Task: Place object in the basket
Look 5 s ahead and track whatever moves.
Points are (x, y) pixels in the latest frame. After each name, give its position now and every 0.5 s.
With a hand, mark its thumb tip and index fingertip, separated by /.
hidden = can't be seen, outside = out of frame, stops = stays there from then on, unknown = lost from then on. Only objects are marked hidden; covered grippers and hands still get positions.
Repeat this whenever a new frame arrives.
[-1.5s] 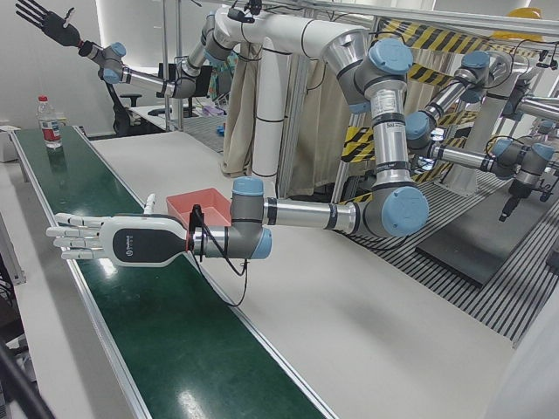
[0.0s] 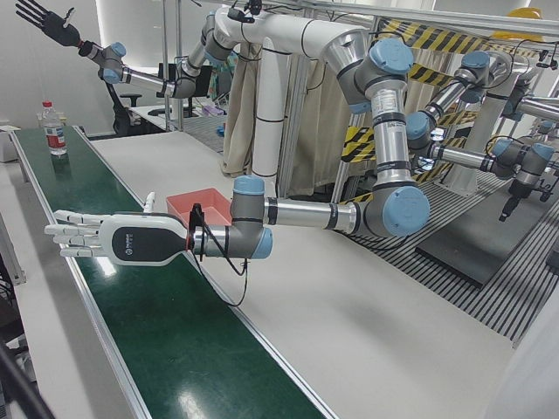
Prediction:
clear water bottle with red cap: (53, 131) (55, 133) (57, 136) (59, 138) (61, 140) (62, 142) (65, 145) (67, 149) (69, 152) (71, 155) (74, 158)
right white robot hand: (153, 194)/(55, 214) (153, 194)/(56, 214) (153, 194)/(56, 215) (154, 194)/(57, 216) (154, 194)/(57, 216) (154, 194)/(57, 216) (155, 195)/(57, 218) (156, 195)/(58, 218) (156, 196)/(60, 219) (157, 200)/(63, 225) (157, 202)/(63, 229)

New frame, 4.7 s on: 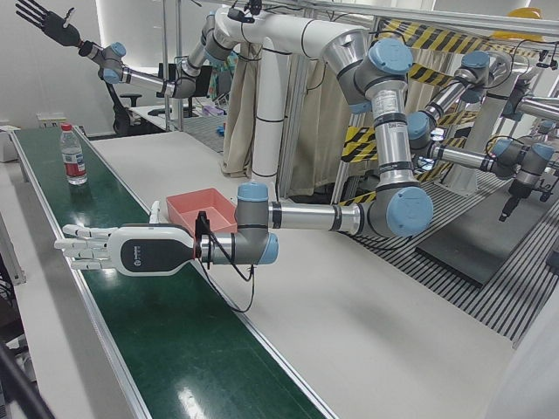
clear water bottle with red cap: (73, 156) (75, 160) (77, 163) (79, 166) (82, 169) (85, 174) (87, 177) (89, 181) (92, 184) (95, 189) (99, 194)
right white robot hand: (157, 203)/(64, 229) (157, 202)/(63, 230) (158, 201)/(63, 228) (158, 200)/(63, 226) (160, 202)/(65, 229) (162, 206)/(67, 235) (164, 209)/(72, 240) (163, 201)/(77, 230) (159, 180)/(80, 200) (155, 181)/(75, 198) (151, 183)/(70, 199)

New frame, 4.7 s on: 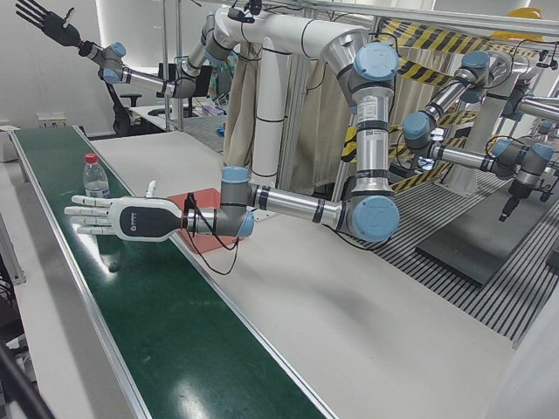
clear water bottle with red cap: (97, 192) (101, 197) (105, 202) (112, 193) (119, 182) (126, 171) (146, 163) (167, 156) (179, 153) hidden hidden
right white robot hand: (154, 182)/(73, 198) (148, 183)/(69, 199) (143, 183)/(65, 201) (140, 177)/(74, 191) (138, 170)/(87, 180) (136, 163)/(99, 168) (158, 153)/(122, 161) (182, 143)/(146, 154) (196, 135)/(157, 149) (195, 130)/(153, 147) (195, 126)/(149, 145)

